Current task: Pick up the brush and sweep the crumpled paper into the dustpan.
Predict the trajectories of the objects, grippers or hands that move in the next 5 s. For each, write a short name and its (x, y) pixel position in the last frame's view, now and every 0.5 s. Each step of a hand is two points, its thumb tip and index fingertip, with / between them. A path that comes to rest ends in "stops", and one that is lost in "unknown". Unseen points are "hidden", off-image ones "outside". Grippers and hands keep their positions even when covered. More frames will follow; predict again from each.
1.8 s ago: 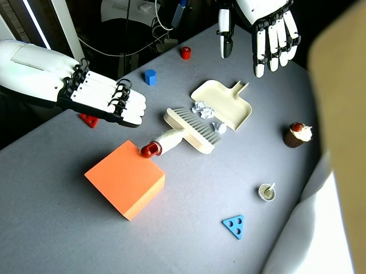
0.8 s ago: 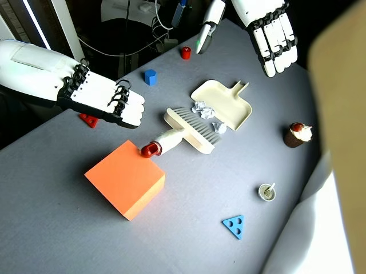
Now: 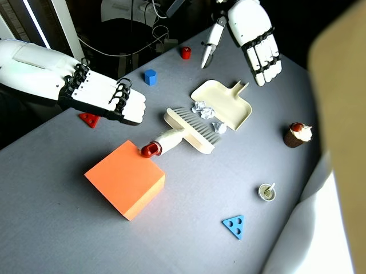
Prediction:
cream dustpan: (222, 104) (222, 104) (222, 104) (222, 104) (222, 104) (221, 104) (217, 101) (214, 98) (219, 101) (221, 106) (223, 110)
left robot hand: (101, 107)/(140, 122) (100, 109)/(138, 124) (100, 108)/(138, 123) (100, 107)/(139, 122) (100, 107)/(139, 122) (100, 107)/(139, 122) (101, 106)/(139, 120) (105, 102)/(141, 115) (114, 91)/(150, 102) (118, 91)/(153, 94) (117, 106)/(154, 100)
right robot hand: (204, 67)/(261, 84) (210, 72)/(253, 93) (213, 77)/(246, 97) (215, 79)/(243, 98) (218, 82)/(242, 97) (220, 85)/(239, 96) (222, 84)/(236, 93) (225, 82)/(235, 91) (230, 84)/(240, 93) (232, 88)/(243, 97) (235, 92)/(245, 101)

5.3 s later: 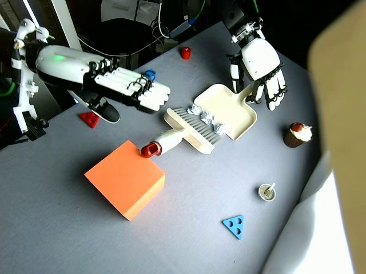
cream hand brush with red handle tip: (184, 132) (184, 132) (184, 132) (184, 132) (184, 132) (184, 132) (181, 131) (177, 128) (177, 125) (181, 118) (187, 110)
left robot hand: (117, 119)/(157, 110) (130, 122)/(168, 121) (143, 128)/(180, 134) (156, 140)/(194, 150) (163, 140)/(203, 155) (163, 145)/(199, 161) (160, 154)/(165, 162) (164, 158)/(146, 149) (168, 155)/(144, 139) (174, 147)/(151, 122) (182, 137)/(167, 107)

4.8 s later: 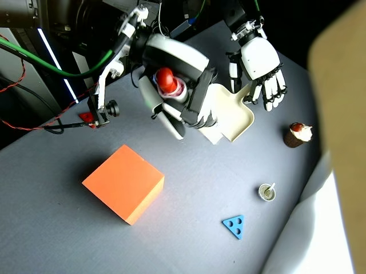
cream hand brush with red handle tip: (187, 110) (187, 111) (195, 110) (208, 110) (215, 104) (211, 104) (210, 105) (212, 106) (215, 106) (211, 109) (200, 109)
left robot hand: (181, 137)/(164, 107) (183, 136)/(171, 108) (192, 136)/(182, 110) (210, 134)/(198, 112) (220, 124)/(205, 107) (216, 127)/(200, 109) (214, 130)/(198, 112) (216, 130)/(200, 113) (218, 131)/(202, 115) (212, 137)/(192, 119) (199, 141)/(175, 120)

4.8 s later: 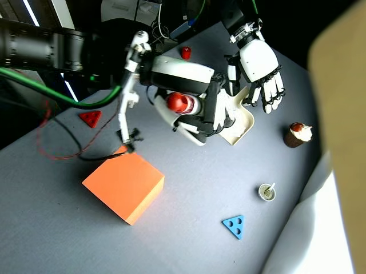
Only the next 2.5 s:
cream hand brush with red handle tip: (205, 111) (188, 103) (173, 105) (163, 126) (170, 158) (173, 163)
left robot hand: (204, 143)/(179, 123) (189, 135)/(165, 112) (171, 125)/(166, 105) (143, 115)/(202, 112) (130, 101)/(213, 102) (121, 111)/(178, 127)
right robot hand: (233, 95)/(245, 103) (230, 96)/(253, 111) (231, 95)/(263, 114) (241, 89)/(276, 108) (240, 85)/(276, 105) (245, 77)/(286, 97)

